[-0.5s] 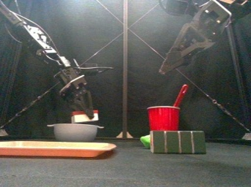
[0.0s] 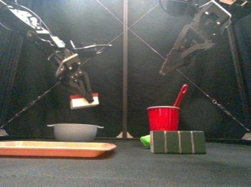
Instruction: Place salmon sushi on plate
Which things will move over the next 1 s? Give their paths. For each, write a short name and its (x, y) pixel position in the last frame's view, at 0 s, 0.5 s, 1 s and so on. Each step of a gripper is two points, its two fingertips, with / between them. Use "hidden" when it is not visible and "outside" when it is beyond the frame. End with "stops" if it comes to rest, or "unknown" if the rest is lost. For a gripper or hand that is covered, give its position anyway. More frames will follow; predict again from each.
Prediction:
salmon sushi block: (84, 101) (72, 89) (66, 104)
left gripper: (91, 102)/(87, 102) (79, 90)/(78, 92) (73, 106)/(75, 105)
right gripper: (164, 75)/(160, 73) (167, 78)/(164, 77) (167, 78)/(164, 77)

